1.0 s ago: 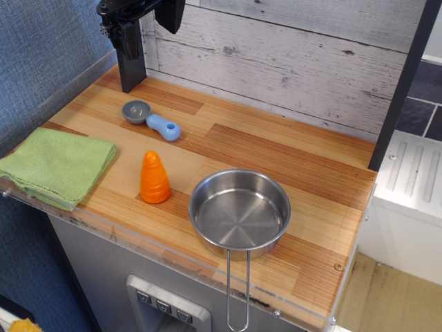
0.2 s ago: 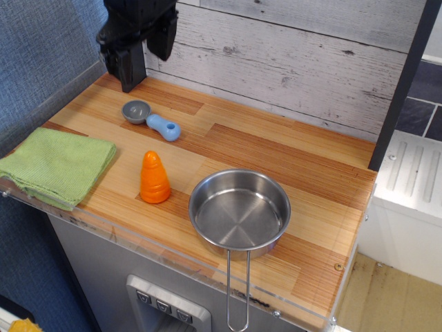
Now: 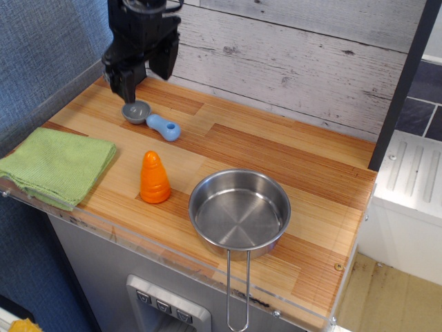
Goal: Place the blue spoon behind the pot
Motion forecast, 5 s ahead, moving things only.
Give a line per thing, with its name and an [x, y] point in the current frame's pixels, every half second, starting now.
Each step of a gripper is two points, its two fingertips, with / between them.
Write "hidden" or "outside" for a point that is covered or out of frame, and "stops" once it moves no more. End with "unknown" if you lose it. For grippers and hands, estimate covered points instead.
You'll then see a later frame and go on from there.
blue spoon with grey scoop: [151, 120] [151, 120] [151, 120] [167, 119] [166, 117] [186, 95] [217, 71] [260, 108] [291, 145] [296, 153] [300, 154]
black robot gripper: [128, 101]/[165, 78] [134, 120]/[168, 100] [142, 133]/[174, 114] [164, 131]/[183, 118] [166, 129]/[183, 117] [186, 107]/[202, 96] [216, 85]/[233, 73] [259, 123]/[276, 111] [291, 159]/[307, 147] [292, 171]/[316, 157] [291, 178]/[324, 160]

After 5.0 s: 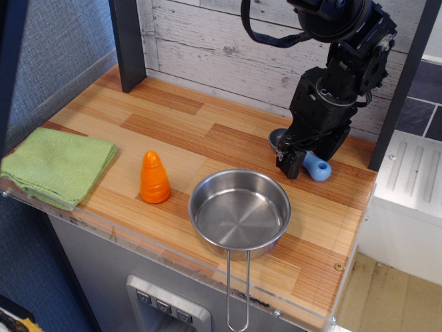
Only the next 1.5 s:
black robot gripper: [291, 178]/[324, 160] [292, 157]/[328, 138] [296, 125]/[336, 103] [297, 119]/[339, 96]

